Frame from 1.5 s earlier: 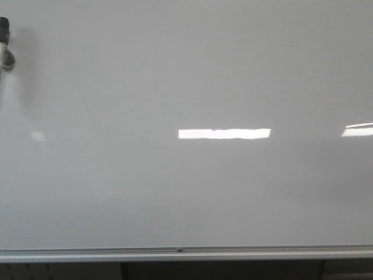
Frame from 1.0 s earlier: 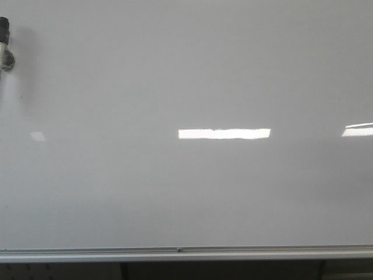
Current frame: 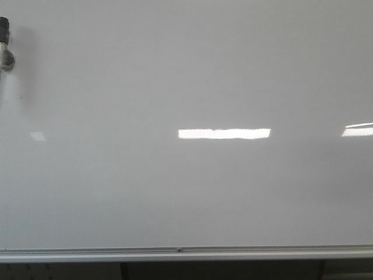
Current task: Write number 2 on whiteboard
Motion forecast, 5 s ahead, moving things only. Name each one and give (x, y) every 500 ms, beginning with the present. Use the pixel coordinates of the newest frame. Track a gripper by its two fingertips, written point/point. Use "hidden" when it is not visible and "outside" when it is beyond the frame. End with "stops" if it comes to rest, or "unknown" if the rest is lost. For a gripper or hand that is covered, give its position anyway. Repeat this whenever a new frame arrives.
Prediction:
black marker with taped magnet: (2, 54) (2, 54) (2, 54) (2, 54) (2, 53) (2, 53) (2, 53) (4, 53) (6, 54) (10, 32) (113, 48)
left gripper: outside outside outside outside outside outside outside outside (27, 62)/(9, 87) outside (83, 100)/(69, 92)

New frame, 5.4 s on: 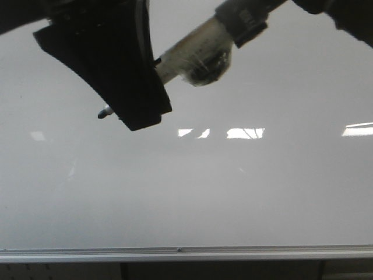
black marker with taped magnet: (195, 51) (233, 50) (239, 32) (263, 33) (286, 35) (327, 41) (346, 27) (333, 29) (328, 44) (324, 80) (351, 80)
left gripper: (149, 120)/(133, 112) (187, 127)/(168, 118) (197, 111)/(179, 102) (163, 84)/(142, 75) (128, 56)/(106, 49) outside outside outside outside outside outside
right gripper: (337, 15)/(304, 3) (326, 9)/(297, 6) (320, 12)/(300, 0) (330, 10)/(313, 0) (340, 9)/(325, 0) outside (364, 19)/(368, 30) (342, 20)/(349, 35) (330, 36)/(340, 50) (331, 83)/(342, 98) (357, 85)/(365, 100)

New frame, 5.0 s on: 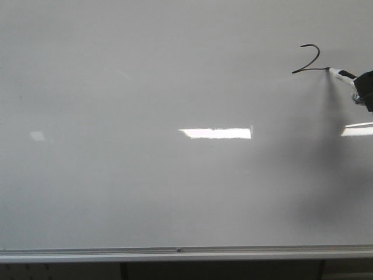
black marker with taped magnet: (352, 80) (330, 76) (314, 94) (309, 107) (254, 99) (163, 84) (73, 69) (18, 45) (1, 37) stops
left gripper: outside outside (207, 80)/(178, 79) (249, 121)/(221, 115) (225, 132)/(200, 126) (140, 108)/(120, 104) (57, 84)/(41, 83) outside outside (9, 51)/(0, 51) outside
right gripper: (357, 85)/(365, 100) (366, 85)/(365, 72) (372, 98)/(363, 75) (372, 108)/(363, 85) outside outside outside outside outside outside outside

